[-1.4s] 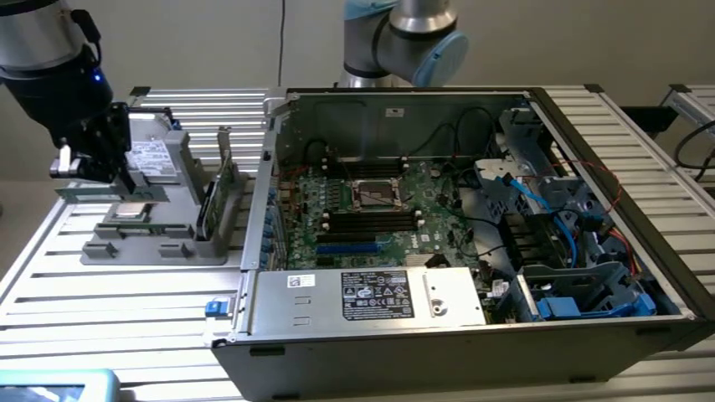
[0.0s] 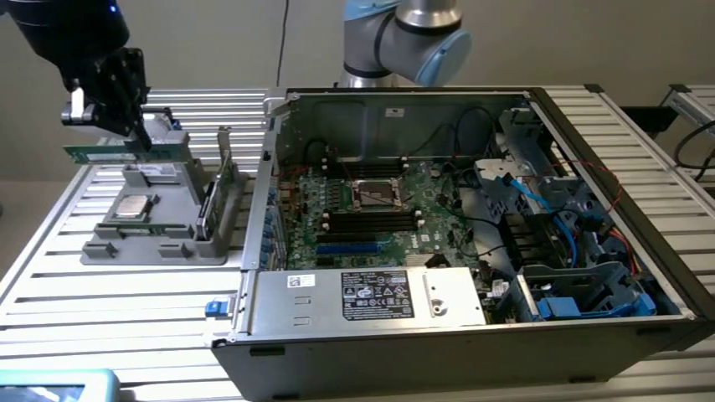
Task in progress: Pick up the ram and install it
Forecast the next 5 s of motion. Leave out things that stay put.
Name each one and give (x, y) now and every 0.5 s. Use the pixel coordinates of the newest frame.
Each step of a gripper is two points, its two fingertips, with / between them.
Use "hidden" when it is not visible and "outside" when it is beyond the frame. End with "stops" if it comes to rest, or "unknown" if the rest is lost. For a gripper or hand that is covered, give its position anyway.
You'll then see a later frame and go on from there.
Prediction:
green RAM stick: (127, 153) (143, 147) (159, 140) (177, 136) (196, 135) (216, 134) (236, 134) (256, 133) (275, 133) (295, 132) (314, 131)
gripper: (142, 149)/(141, 150) (154, 137)/(154, 139) (173, 133)/(173, 134) (194, 131)/(193, 132) (215, 130)/(214, 132) (235, 130)/(234, 131) (255, 129)/(255, 130) (276, 128)/(275, 130) (296, 128)/(296, 129) (316, 127)/(316, 129) (335, 126)/(335, 128)

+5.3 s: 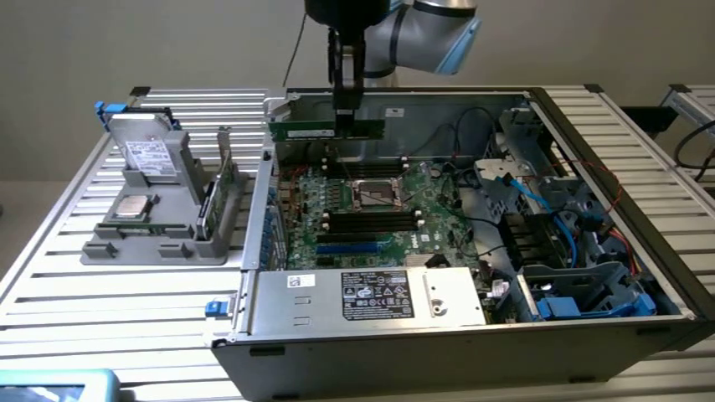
green RAM stick: (326, 131) (342, 130) (358, 130) (374, 130) (377, 130) (376, 130) (375, 131) (375, 135) (374, 140) (374, 142) (374, 146)
gripper: (345, 125)/(345, 127) (361, 124)/(361, 125) (376, 122)/(376, 123) (392, 124)/(393, 125) (393, 127)/(394, 128) (392, 127)/(392, 128) (390, 125)/(391, 126) (390, 130)/(390, 131) (389, 135)/(389, 136) (389, 138)/(389, 139) (389, 141)/(389, 142)

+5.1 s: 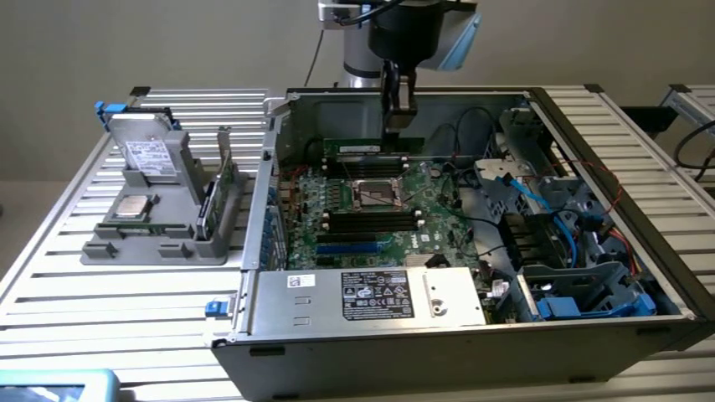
green RAM stick: (374, 146) (374, 150) (374, 154) (375, 159) (375, 163) (375, 168) (375, 172) (374, 177) (374, 181) (373, 186) (373, 190)
gripper: (389, 142)/(389, 143) (389, 146)/(389, 147) (390, 149)/(390, 151) (390, 154)/(390, 155) (389, 160)/(389, 161) (389, 164)/(389, 165) (389, 169)/(389, 170) (388, 173)/(389, 174) (388, 177)/(388, 178) (388, 182)/(388, 183) (387, 185)/(388, 186)

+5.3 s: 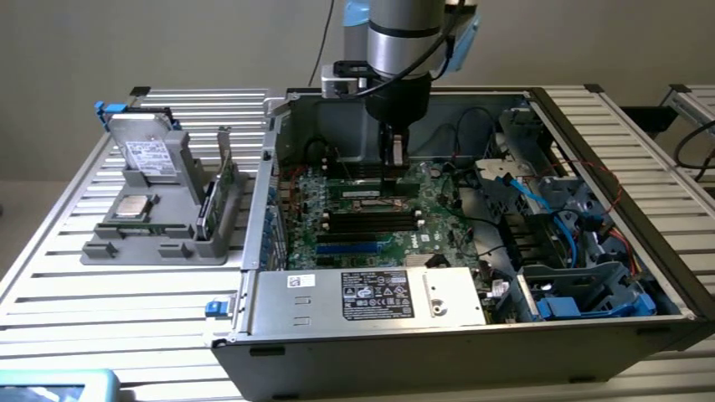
green RAM stick: (373, 192) (374, 194) (374, 197) (374, 200) (374, 201) (374, 202) stops
gripper: (387, 188)/(388, 189) (387, 190)/(387, 191) (388, 193)/(388, 194) (388, 196)/(388, 197) (387, 197)/(388, 198) (387, 197)/(388, 198) (387, 200)/(387, 201) stops

